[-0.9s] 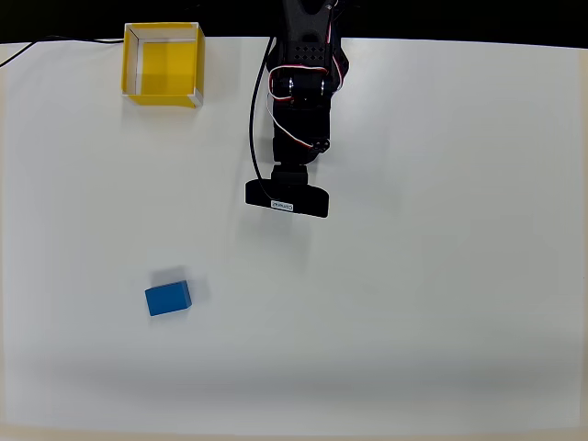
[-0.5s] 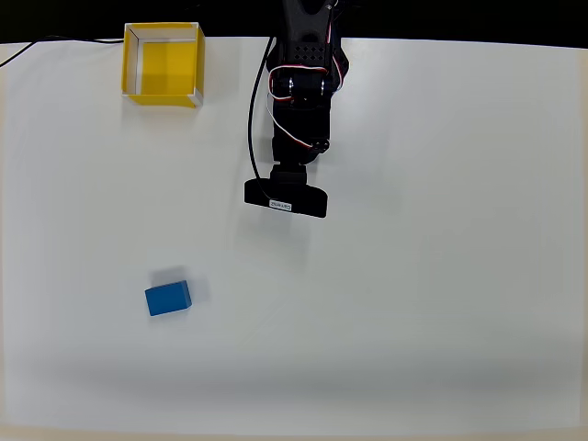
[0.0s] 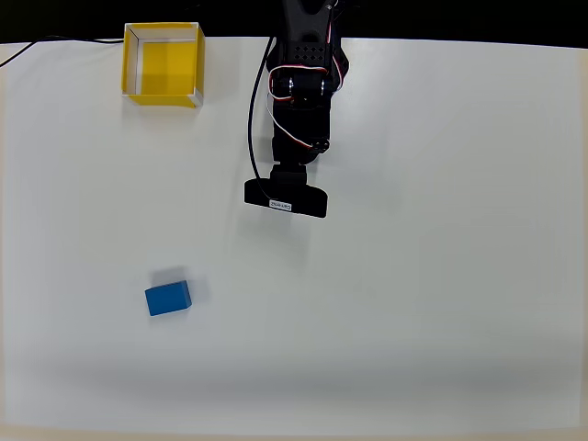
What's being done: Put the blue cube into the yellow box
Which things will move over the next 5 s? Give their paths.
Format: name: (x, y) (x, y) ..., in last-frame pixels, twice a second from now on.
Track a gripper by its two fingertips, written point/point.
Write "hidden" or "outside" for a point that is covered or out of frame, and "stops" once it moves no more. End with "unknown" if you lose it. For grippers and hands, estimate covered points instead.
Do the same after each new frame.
blue cube: (168, 298) (168, 298) (168, 298) (168, 298) (168, 298) (168, 298) (168, 298) (168, 297) (168, 294) (168, 287) (154, 261)
gripper: (295, 165)/(295, 165) (265, 197)/(295, 210) (183, 233)/(215, 275) (153, 252)/(163, 305) (171, 277)/(178, 331) (165, 270)/(168, 323) (164, 274)/(168, 324) (159, 280)/(163, 317) (162, 280)/(166, 309) (171, 283)/(176, 305) (154, 283)/(164, 307)

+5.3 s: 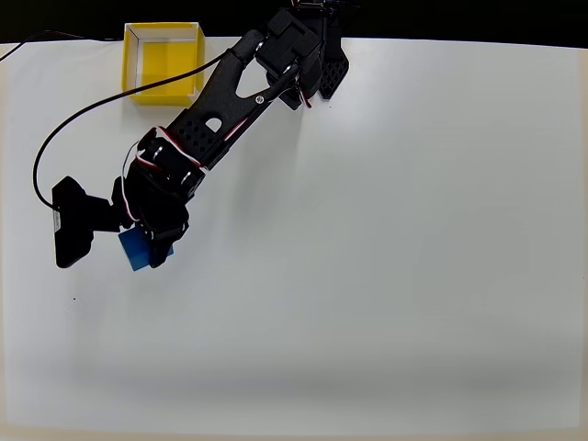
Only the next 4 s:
blue cube: (146, 245) (150, 123) (156, 73) (165, 69) (173, 66) (172, 70) stops
gripper: (139, 237)/(149, 261) (137, 92)/(137, 117) (166, 56)/(161, 80) (174, 59)/(170, 82) (180, 57)/(176, 80) (177, 52)/(168, 89) (192, 39)/(191, 50) (189, 107)/(189, 107) (284, 175)/(284, 175)

